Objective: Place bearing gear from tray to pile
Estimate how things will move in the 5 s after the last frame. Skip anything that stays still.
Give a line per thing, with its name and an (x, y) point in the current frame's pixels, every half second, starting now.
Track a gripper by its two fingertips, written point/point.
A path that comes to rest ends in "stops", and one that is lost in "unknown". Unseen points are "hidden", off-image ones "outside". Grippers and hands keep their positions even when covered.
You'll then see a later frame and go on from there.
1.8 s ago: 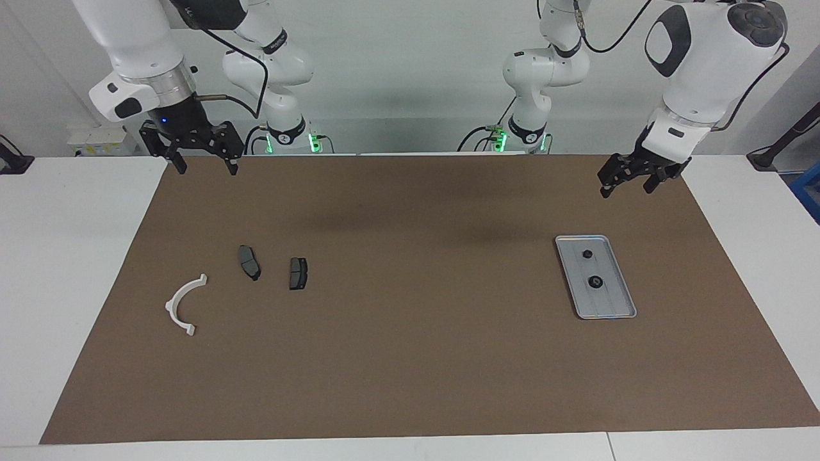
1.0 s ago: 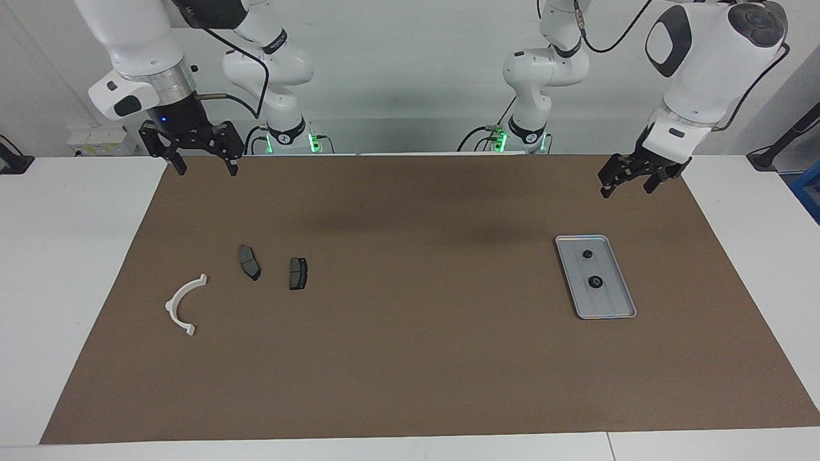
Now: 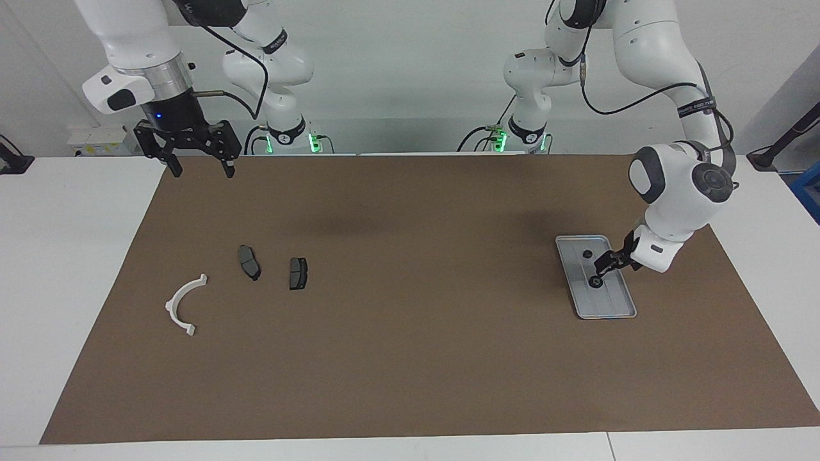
larger black bearing gear: (596, 282) (596, 282) (596, 282) (596, 282) (589, 281) (534, 281) (487, 281) (459, 280) stops
robot's left gripper: (604, 274)/(636, 267) (589, 280)/(617, 274) (589, 281)/(611, 276) (590, 283)/(612, 278) (592, 285)/(604, 282) (541, 286)/(552, 281) (453, 285)/(464, 280) (454, 286)/(469, 279) (515, 259)/(547, 250) (579, 247)/(609, 243) (584, 252)/(601, 250)
robot's right gripper: (180, 174)/(229, 175) (182, 172)/(230, 173) (212, 189)/(258, 188) (263, 247)/(302, 249) (283, 274)/(321, 276) (282, 275)/(320, 276) (280, 275)/(318, 277) (280, 275)/(317, 277) (316, 264)/(353, 269) (392, 241)/(429, 248) (438, 262)/(472, 271)

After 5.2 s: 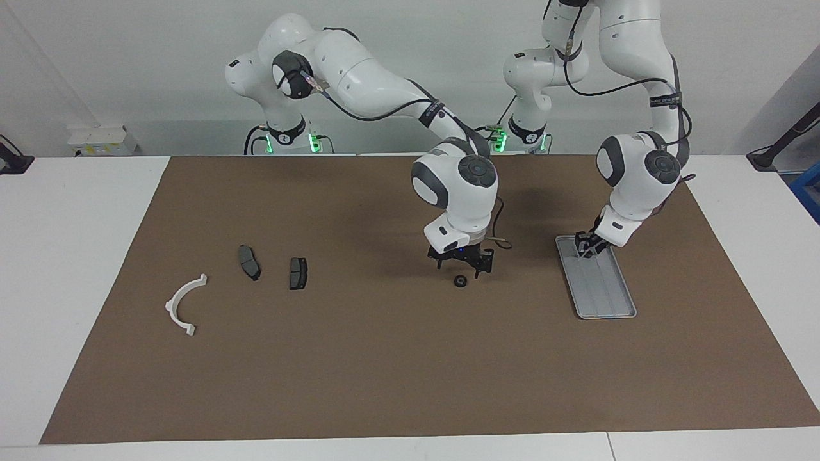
larger black bearing gear: (460, 280) (460, 280) (460, 280) (460, 280) (432, 284) (323, 275) (256, 331) (261, 336) stops
smaller black bearing gear: (587, 254) (588, 253) (596, 251) (596, 251) (595, 253) (538, 261) (455, 282) stops
robot's left gripper: (583, 255)/(599, 252) (584, 257)/(592, 255) (595, 254)/(603, 252) (595, 254)/(603, 252) (591, 257)/(599, 255) (494, 266)/(502, 263) (455, 285)/(463, 282) (455, 288)/(467, 283) (505, 285)/(534, 269) (610, 235)/(643, 224) (620, 209)/(654, 199)
robot's right gripper: (442, 268)/(476, 277) (444, 276)/(474, 284) (444, 278)/(471, 286) (453, 282)/(465, 286) (402, 284)/(415, 287) (275, 294)/(291, 293) (251, 334)/(267, 332) (256, 342)/(271, 339) (250, 338)/(283, 332) (344, 278)/(383, 283) (431, 256)/(467, 265)

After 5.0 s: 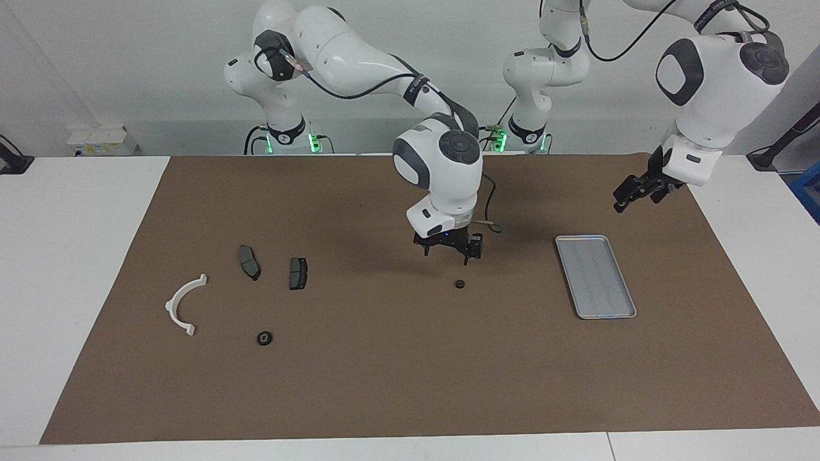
smaller black bearing gear: (460, 283) (460, 283) (460, 283) (460, 283) (459, 283) (439, 289) (350, 311) (334, 317) (309, 328) stops
robot's left gripper: (620, 209)/(654, 199) (615, 203)/(650, 194) (609, 203)/(644, 195) (604, 203)/(640, 196) (612, 194)/(649, 187) (617, 181)/(655, 173) stops
robot's right gripper: (433, 258)/(468, 267) (439, 273)/(472, 282) (439, 279)/(470, 287) (447, 284)/(468, 289) (453, 286)/(462, 288) (423, 295)/(432, 297) (328, 319)/(338, 319) (305, 338)/(315, 337) (303, 331)/(312, 330) (293, 330)/(325, 327) (279, 329)/(318, 326)

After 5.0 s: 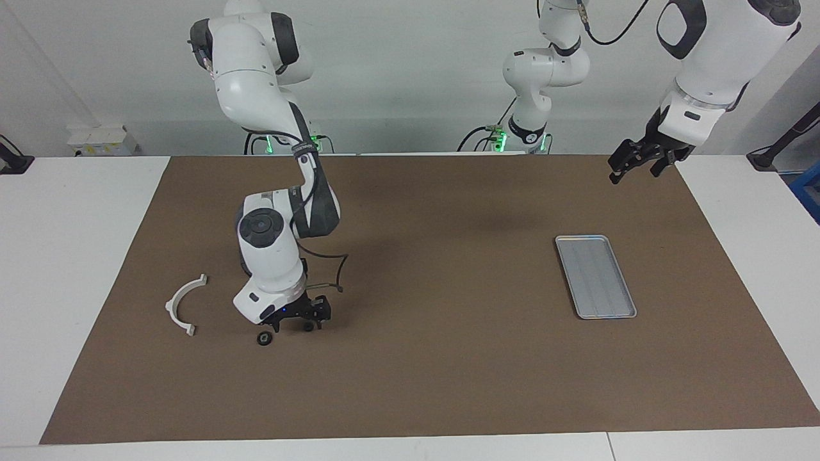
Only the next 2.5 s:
robot's right gripper: (278, 329)/(317, 326) (259, 319)/(300, 317) (225, 258)/(269, 257) (202, 170)/(249, 168) (198, 154)/(246, 153) (195, 154)/(243, 153)

